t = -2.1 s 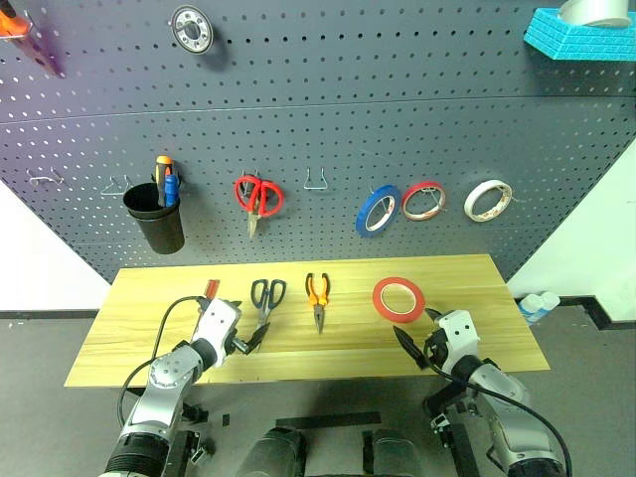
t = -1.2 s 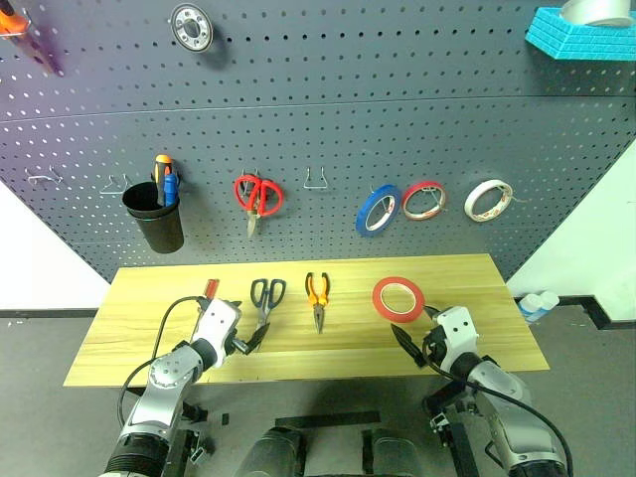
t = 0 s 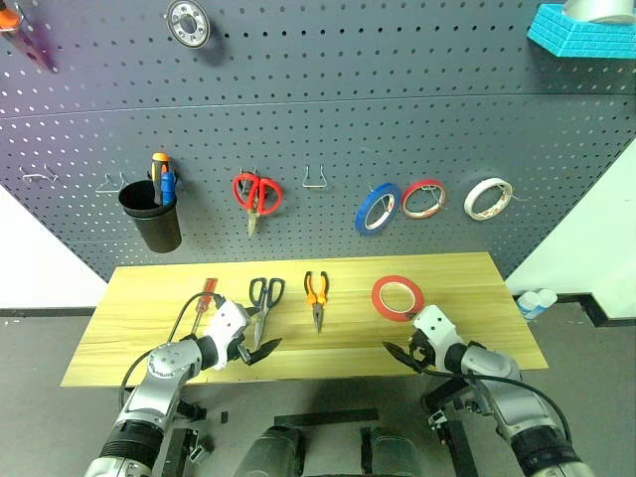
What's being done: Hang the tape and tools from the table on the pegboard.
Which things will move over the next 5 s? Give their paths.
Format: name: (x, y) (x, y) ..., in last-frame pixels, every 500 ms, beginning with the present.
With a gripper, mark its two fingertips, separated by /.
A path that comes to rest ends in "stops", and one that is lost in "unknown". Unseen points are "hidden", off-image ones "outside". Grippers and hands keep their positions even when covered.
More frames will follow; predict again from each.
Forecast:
large red tape roll: (397, 298) (398, 294) (400, 288) (401, 283) (400, 285) (408, 288) (421, 271) (435, 238) (450, 202) (444, 201) (437, 199)
orange-handled pliers: (317, 298) (317, 294) (317, 288) (317, 284) (317, 283) (318, 283) (317, 282) (316, 283) stops
dark blue-handled scissors: (264, 305) (264, 302) (262, 295) (261, 291) (261, 290) (262, 289) (262, 289) (260, 291) (258, 293) stops
left gripper: (260, 309)/(282, 338) (276, 319)/(295, 353) (289, 332)/(304, 373) (296, 343)/(309, 388) (298, 338)/(312, 383) (295, 323)/(313, 366) (288, 301)/(309, 337) (288, 282)/(311, 316) (293, 269)/(317, 303) (291, 267)/(315, 300) (285, 267)/(310, 298)
right gripper: (382, 342)/(406, 314) (378, 333)/(397, 306) (380, 330)/(397, 303) (382, 322)/(396, 296) (386, 313)/(397, 295) (401, 312)/(407, 302) (408, 299)/(415, 288) (414, 268)/(422, 256) (425, 233)/(433, 220) (408, 252)/(418, 231) (387, 277)/(398, 246)

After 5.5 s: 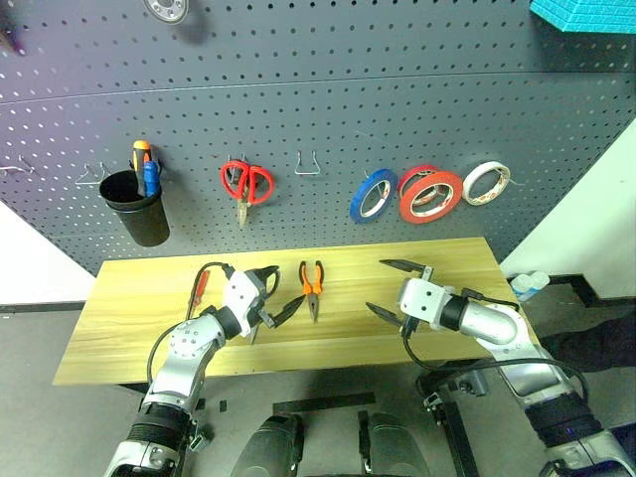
large red tape roll: (430, 197) (429, 198) (427, 196) (425, 190) (423, 185) (427, 176) (432, 172) stops
orange-handled pliers: (312, 288) (312, 288) (311, 287) (308, 284) (306, 282) (304, 277) (304, 274) (304, 273) (306, 274) (311, 274) (316, 271)
dark blue-handled scissors: (258, 297) (258, 297) (257, 296) (254, 294) (250, 293) (248, 287) stops
left gripper: (279, 267)/(305, 295) (268, 273)/(295, 300) (256, 277)/(284, 303) (245, 280)/(273, 307) (235, 284)/(262, 310) (229, 284)/(255, 312) (226, 284)/(253, 311) (223, 284)/(251, 310) stops
right gripper: (366, 302)/(379, 260) (344, 297)/(361, 263) (327, 295)/(346, 264) (314, 292)/(331, 262) (302, 290)/(317, 260) (300, 281)/(314, 254) (298, 271)/(313, 247) (295, 269)/(310, 247) (296, 270)/(310, 250) (300, 271)/(313, 254) (307, 272)/(317, 261)

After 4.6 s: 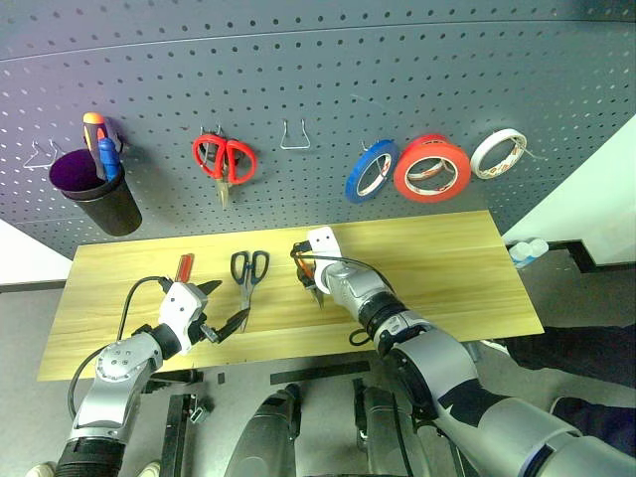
large red tape roll: (432, 173) (434, 172) (435, 172) (432, 172) (429, 172) (434, 171) (435, 173) (431, 177) hidden (410, 185) (407, 186)
orange-handled pliers: (311, 274) (316, 271) (316, 270) (316, 269) (321, 277) (337, 294) (336, 251) (315, 150) (293, 91) (287, 86) (280, 76)
dark blue-handled scissors: (247, 282) (246, 283) (247, 282) (246, 283) (246, 283) (246, 282) (246, 283) (247, 288) (245, 293) stops
left gripper: (222, 281)/(250, 308) (223, 280)/(252, 306) (224, 279)/(253, 305) (225, 277)/(254, 303) (223, 277)/(252, 301) (214, 277)/(244, 301) (221, 270)/(251, 295) (233, 258)/(264, 282) (229, 241)/(263, 263) (221, 224)/(258, 243) (219, 220)/(257, 240)
right gripper: (300, 271)/(313, 254) (307, 272)/(317, 261) (306, 274)/(318, 262) (310, 272)/(320, 264) (316, 281)/(325, 273) (335, 304)/(345, 295) (333, 264)/(346, 253) (306, 167)/(332, 151) (279, 107)/(312, 92) (273, 99)/(304, 90) (264, 86)/(298, 79)

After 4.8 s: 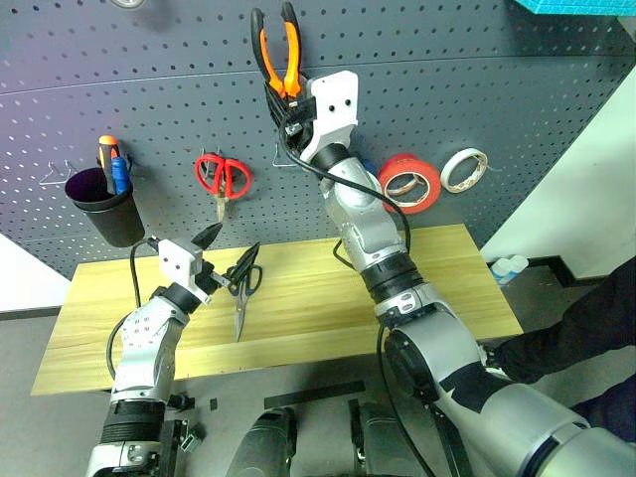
large red tape roll: (408, 186) (405, 185) (404, 185) (408, 186) (412, 187) (414, 186) (416, 183) (418, 177) stops
orange-handled pliers: (281, 72) (278, 83) (281, 89) (281, 90) (281, 90) (290, 87) (295, 85) (295, 83) (288, 89) (290, 127) (279, 138)
left gripper: (223, 223)/(260, 241) (213, 216)/(251, 236) (215, 215)/(254, 236) (209, 221)/(249, 242) (203, 227)/(244, 248) (204, 231)/(244, 255) (208, 236)/(247, 260) (216, 238)/(254, 263) (216, 238)/(254, 263) (216, 234)/(254, 257) (220, 227)/(259, 250)
right gripper: (265, 82)/(299, 76) (262, 93)/(295, 86) (265, 97)/(297, 91) (265, 98)/(297, 92) (265, 98)/(297, 92) (273, 95)/(305, 89) (278, 94)/(310, 87) (278, 91)/(310, 85) (272, 97)/(304, 91) (275, 136)/(306, 128) (267, 142)/(312, 126)

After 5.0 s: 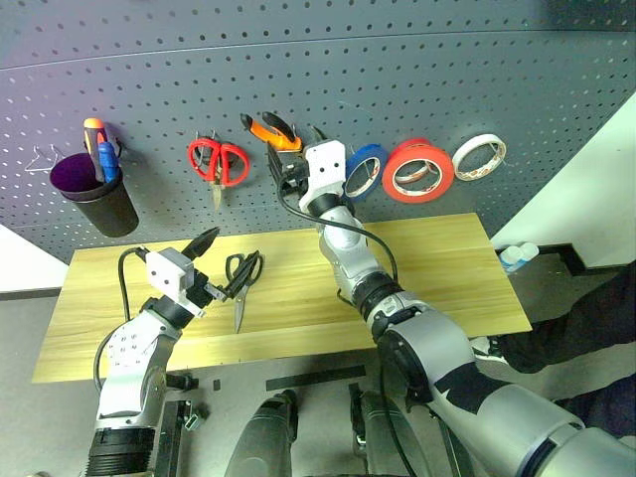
orange-handled pliers: (279, 138) (279, 138) (281, 138) (283, 139) (287, 140) (293, 140) (292, 140) stops
dark blue-handled scissors: (242, 284) (242, 284) (243, 284) (243, 285) (245, 285) (248, 283) (247, 283) (242, 284) (237, 285) (236, 285) (221, 279)
left gripper: (220, 227)/(259, 250) (223, 224)/(260, 246) (198, 242)/(237, 261) (210, 266)/(246, 281) (213, 283)/(247, 292) (224, 289)/(257, 294) (229, 291)/(260, 294) (230, 293)/(251, 295) (231, 296)/(242, 297) (232, 297)/(238, 298) (214, 292)/(221, 294)
right gripper: (267, 142)/(312, 126) (245, 133)/(296, 105) (252, 182)/(295, 136) (307, 288)/(326, 240) (334, 317)/(342, 269) (331, 320)/(338, 271) (329, 326)/(337, 276) stops

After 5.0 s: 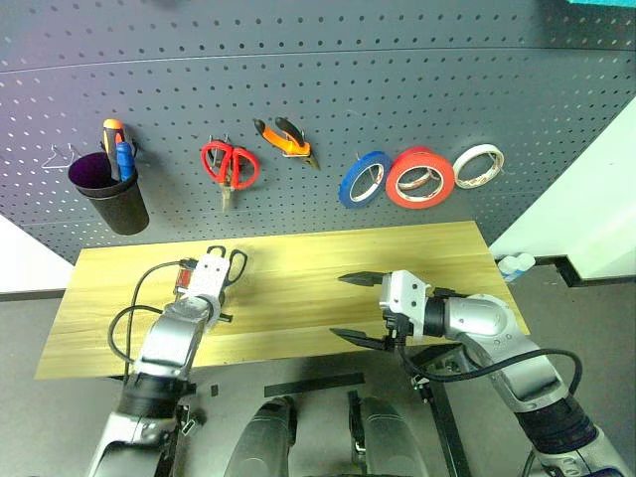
large red tape roll: (420, 180) (429, 181) (438, 183) (437, 184) (435, 187) (432, 188) (432, 190) (429, 191) (428, 192) (423, 190) (415, 188)
orange-handled pliers: (288, 142) (295, 139) (305, 139) (304, 141) (303, 145) (303, 148) (303, 150) (303, 152) (303, 153) (298, 152) (289, 151)
dark blue-handled scissors: (221, 279) (216, 270) (213, 238) (205, 196) (214, 185) (218, 190) (226, 194) (231, 192) (224, 190) (232, 189) (235, 191)
left gripper: (214, 292)/(221, 294) (209, 282)/(220, 285) (207, 254)/(220, 259) (203, 215)/(217, 220) (212, 204)/(225, 208) (216, 208)/(228, 213) (212, 211)/(230, 217) (193, 227)/(225, 233) (168, 263)/(205, 265) (161, 282)/(198, 284) (165, 292)/(201, 295)
right gripper: (330, 329)/(337, 278) (335, 324)/(343, 275) (350, 268)/(365, 220) (350, 273)/(365, 223) (349, 276)/(365, 223) (349, 277)/(364, 224) (348, 278)/(363, 225) (346, 279)/(361, 227) (339, 284)/(354, 234) (334, 300)/(349, 252) (336, 317)/(352, 271)

